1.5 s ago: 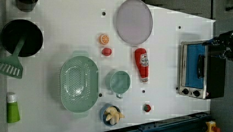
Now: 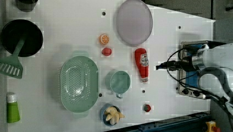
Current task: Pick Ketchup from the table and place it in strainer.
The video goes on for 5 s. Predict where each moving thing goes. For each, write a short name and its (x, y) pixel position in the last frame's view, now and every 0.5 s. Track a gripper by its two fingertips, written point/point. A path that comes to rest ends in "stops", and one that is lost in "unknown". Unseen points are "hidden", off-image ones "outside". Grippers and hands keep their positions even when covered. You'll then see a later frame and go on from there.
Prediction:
red ketchup bottle: (142, 63) (142, 63) (142, 63) (146, 60) (154, 59) (156, 62) (133, 73) (103, 81) (86, 91) (80, 95) (80, 95)
black two-finger gripper: (172, 63)/(189, 65) (157, 64)/(174, 66) (141, 66)/(154, 67) (144, 65)/(150, 66) (153, 64)/(159, 63) (157, 68)/(163, 65) (135, 79)/(141, 75) (105, 86)/(110, 83) (86, 96)/(95, 91) (102, 88)/(117, 81) (148, 63)/(164, 73)

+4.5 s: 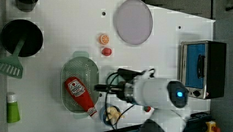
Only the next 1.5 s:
black two-finger gripper: (100, 89)/(115, 81) (146, 63)/(162, 73) (203, 62)/(212, 79) (214, 68)/(223, 86)

